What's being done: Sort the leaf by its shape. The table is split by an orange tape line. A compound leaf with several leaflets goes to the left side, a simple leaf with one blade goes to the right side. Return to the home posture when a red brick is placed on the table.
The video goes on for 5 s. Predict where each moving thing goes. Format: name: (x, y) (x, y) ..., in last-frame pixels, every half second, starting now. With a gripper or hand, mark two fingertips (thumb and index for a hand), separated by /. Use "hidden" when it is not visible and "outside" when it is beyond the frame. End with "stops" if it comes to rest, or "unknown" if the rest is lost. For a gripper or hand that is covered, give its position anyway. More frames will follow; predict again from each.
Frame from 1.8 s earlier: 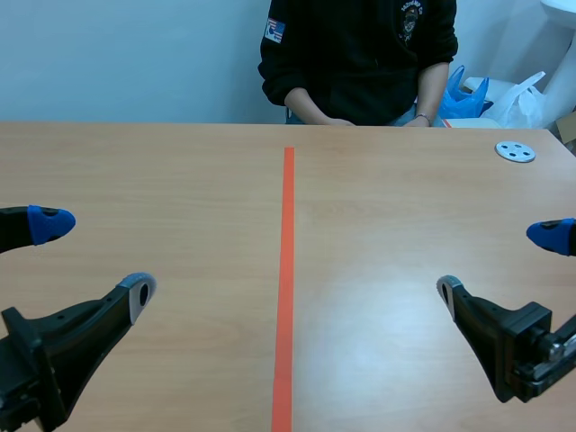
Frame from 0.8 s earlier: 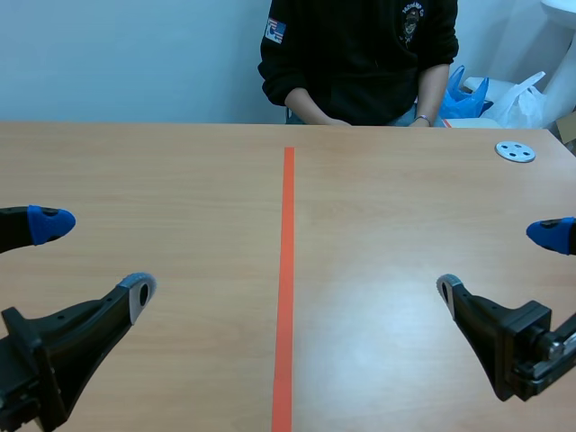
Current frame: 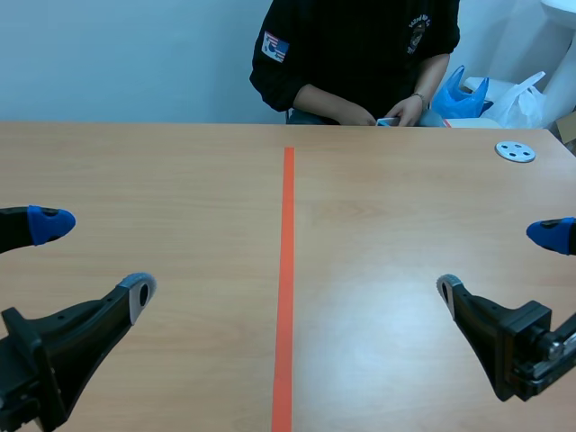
white card with narrow leaf: (390, 126) (419, 89) (341, 194) (279, 278) (280, 279) (280, 279) (280, 279) (280, 279) (280, 278) (261, 252) (156, 153)
hand on the left: (377, 121)/(374, 130) (392, 88)/(395, 102) (341, 205)/(321, 204) (308, 291)/(256, 285) (327, 225)/(262, 236) (319, 133)/(308, 147) (318, 133)/(306, 147) (322, 129)/(313, 141) (326, 123)/(319, 133) (330, 125)/(322, 136) (331, 124)/(324, 134)
hand on the right: (385, 118)/(397, 128) (408, 88)/(400, 95) (430, 118)/(430, 128) (447, 142)/(454, 155) (447, 141)/(454, 155) (455, 134)/(462, 147) (467, 117)/(471, 126) (456, 122)/(462, 130) (469, 121)/(481, 128) (472, 110)/(481, 114) (438, 141)/(445, 153)
robot's left gripper: (64, 222)/(137, 272) (65, 223)/(138, 273) (65, 223)/(138, 273) (65, 223)/(138, 273) (73, 232)/(143, 285) (129, 264)/(186, 316) (212, 279)/(262, 328) (256, 263)/(306, 308) (275, 275)/(288, 286) (287, 264)/(287, 265) (135, 144)/(135, 145)

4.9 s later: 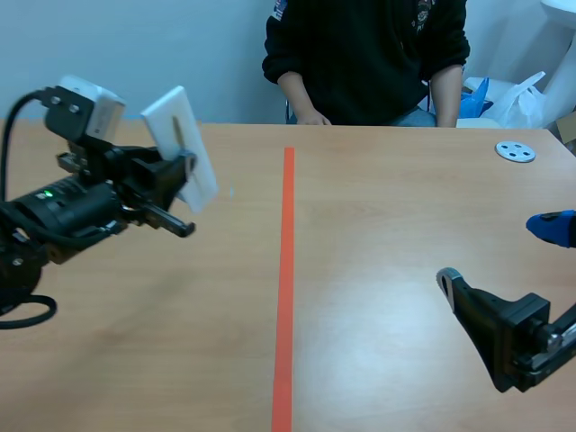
white card with narrow leaf: (180, 150) (59, 166) (15, 210) (21, 221) (29, 221) stops
white card with round leaf: hidden hidden hidden hidden hidden hidden hidden hidden (291, 251) (286, 281) (282, 304)
hand on the left: (331, 124)/(324, 134) (333, 125)/(325, 134) (334, 125)/(326, 134) (334, 125)/(326, 134) (334, 125)/(326, 134) (358, 121)/(361, 128) (343, 164)/(336, 172) (318, 219)/(294, 229) (307, 250)/(262, 261) (320, 245)/(246, 256) (329, 228)/(242, 240)
hand on the right: (437, 141)/(445, 153) (439, 141)/(446, 153) (440, 141)/(447, 154) (440, 141)/(447, 154) (440, 141)/(447, 154) (393, 122)/(401, 132) (403, 125)/(411, 136) (431, 135)/(439, 147) (449, 141)/(457, 155) stops
robot's left gripper: (179, 153)/(179, 153) (43, 151)/(43, 151) (1, 208)/(1, 208) (10, 218)/(24, 216) outside/(37, 186) outside/(37, 96) (71, 194)/(138, 225) (114, 264)/(181, 305) (119, 259)/(186, 300) (119, 259)/(186, 301) (131, 259)/(196, 306)

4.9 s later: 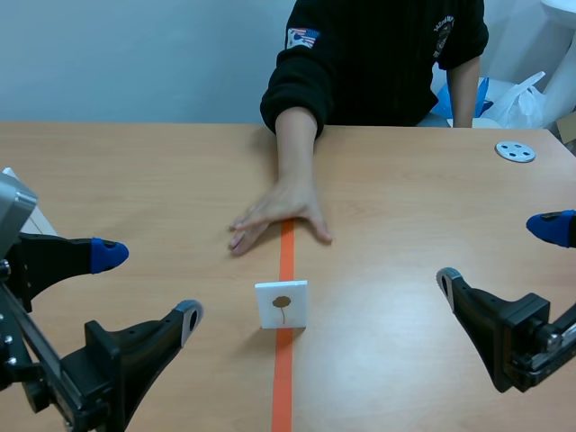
white card with round leaf: (282, 304) (282, 304) (282, 304) (282, 303) (281, 292) (272, 258) (134, 253) (66, 246) (49, 264) (50, 276) (50, 278)
hand on the left: (330, 240)/(234, 252) (323, 178)/(274, 192) (319, 128)/(309, 143) (330, 126)/(319, 140) (330, 125)/(321, 139) (329, 129)/(322, 142) (350, 127)/(351, 139) stops
hand on the right: (451, 144)/(459, 158) (451, 119)/(457, 131) (454, 105)/(459, 113) (473, 127)/(485, 129) (494, 127)/(507, 131) (420, 125)/(428, 131) (380, 125)/(388, 131) (380, 126)/(391, 132) (385, 126)/(394, 132) stops
robot's left gripper: (122, 256)/(188, 301) (194, 273)/(247, 328) (243, 269)/(287, 326) (276, 277)/(305, 311) (286, 290)/(287, 291) (277, 248)/(278, 248) (123, 230)/(123, 230) (63, 230)/(64, 230) (43, 255)/(44, 255) (31, 261)/(51, 258) outside/(79, 195)

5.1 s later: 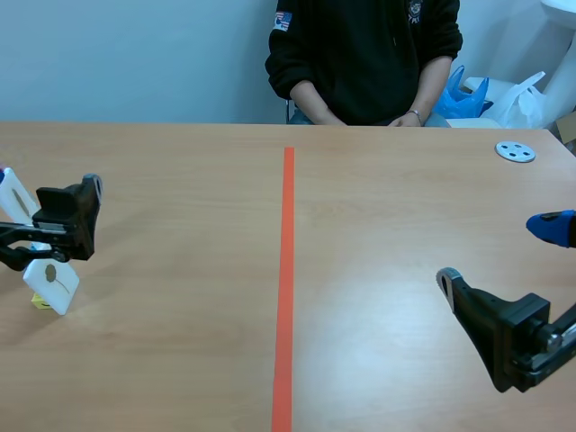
white card with fern leaf: hidden hidden hidden hidden (300, 196) (283, 266) stops
hand on the left: (350, 128)/(353, 139) (350, 128)/(353, 139) (351, 128)/(354, 140) (334, 143)/(330, 156) (308, 205)/(280, 217) (311, 231)/(273, 242) (316, 146)/(301, 160) (319, 124)/(308, 137) stops
hand on the right: (388, 126)/(396, 133) (387, 126)/(396, 133) (401, 126)/(410, 135) (426, 134)/(435, 145) (445, 144)/(452, 158) (446, 143)/(453, 157) (448, 141)/(455, 154) (446, 137)/(453, 150) stops
robot's left gripper: outside/(85, 177) (61, 198)/(151, 230) (125, 247)/(215, 279) (118, 239)/(208, 268) (118, 239)/(208, 268) (118, 239)/(208, 268) (117, 234)/(208, 263) stops
robot's right gripper: (447, 280)/(528, 232) (447, 280)/(528, 232) (447, 279)/(528, 231) (447, 279)/(528, 231) (447, 279)/(528, 231) (447, 279)/(528, 231) (447, 279)/(528, 231) (447, 280)/(528, 232) (396, 288)/(461, 244) (309, 300)/(361, 257) (243, 292)/(297, 250)

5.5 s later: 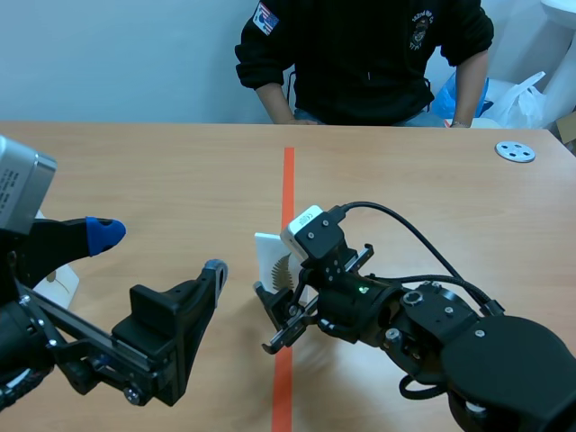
white card with fern leaf: (282, 266) (283, 261) (337, 221) (481, 187) (564, 202) (566, 216) (555, 226) (543, 236) (536, 242) stops
white card with branching leaf: hidden hidden hidden hidden hidden hidden hidden hidden (477, 123) (424, 128) (391, 122)
hand on the left: (320, 124)/(308, 135) (320, 124)/(308, 135) (320, 124)/(308, 135) (320, 124)/(308, 135) (321, 124)/(311, 135) (331, 122)/(324, 133) (334, 123)/(326, 134) (337, 123)/(329, 134) (341, 124)/(333, 134) (347, 125)/(341, 135) (367, 122)/(364, 132)
hand on the right: (447, 137)/(453, 150) (447, 137)/(453, 150) (447, 137)/(453, 150) (451, 128)/(457, 140) (471, 83)/(478, 88) (456, 124)/(464, 128) (473, 119)/(481, 120) (490, 114)/(498, 112) (481, 113)/(488, 112) (434, 118)/(437, 125) (410, 116)/(412, 126)
robot's left gripper: (118, 233)/(209, 263) (118, 233)/(209, 263) (118, 233)/(209, 263) (118, 233)/(209, 263) (118, 233)/(209, 263) (118, 233)/(209, 263) (117, 233)/(209, 265) (118, 233)/(209, 265) (118, 233)/(209, 265) (118, 240)/(208, 274) (116, 241)/(204, 281)
robot's right gripper: (259, 286)/(288, 262) (274, 276)/(278, 273) (329, 219)/(332, 217) (487, 192)/(491, 190) (565, 208)/(571, 208) (566, 216)/(571, 216) (537, 241)/(555, 242) (509, 216)/outside (516, 209)/outside (460, 259)/(553, 219) (448, 269)/(543, 232)

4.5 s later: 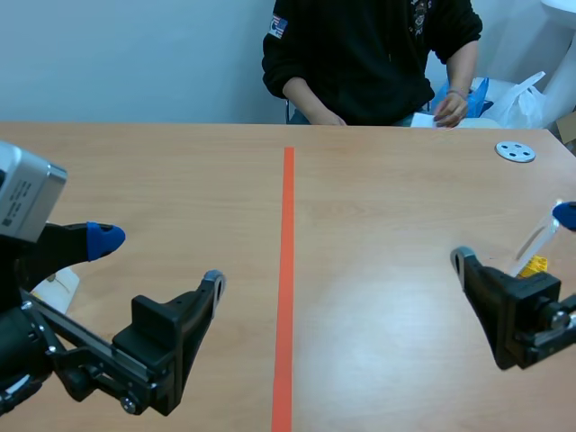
white card with branching leaf: (424, 128) (391, 122) (392, 105) (296, 190) (290, 263) (290, 263) (290, 263) (290, 263) (290, 263) (291, 259) (292, 255)
hand on the left: (347, 125)/(341, 135) (367, 122)/(364, 132) (373, 115)/(375, 126) (290, 220)/(266, 234) (307, 283)/(251, 290) (341, 190)/(275, 206) (323, 131)/(312, 145) (322, 131)/(311, 145) (318, 130)/(307, 145) (326, 127)/(316, 141) (330, 124)/(321, 137)
hand on the right: (434, 118)/(437, 125) (410, 116)/(412, 126) (424, 108)/(429, 125) (444, 139)/(451, 153) (450, 144)/(457, 158) (447, 141)/(455, 155) (445, 139)/(453, 152) (445, 135)/(454, 149) (459, 102)/(467, 107) outside outside
robot's right gripper: (460, 259)/(553, 219) (448, 269)/(543, 232) (448, 268)/(543, 232) (448, 268)/(543, 232) (448, 273)/(542, 236) (436, 280)/(518, 238) (369, 304)/(430, 258) (297, 293)/(350, 251) (281, 282)/(314, 254) (296, 269)/(303, 264) (309, 247)/(313, 244)

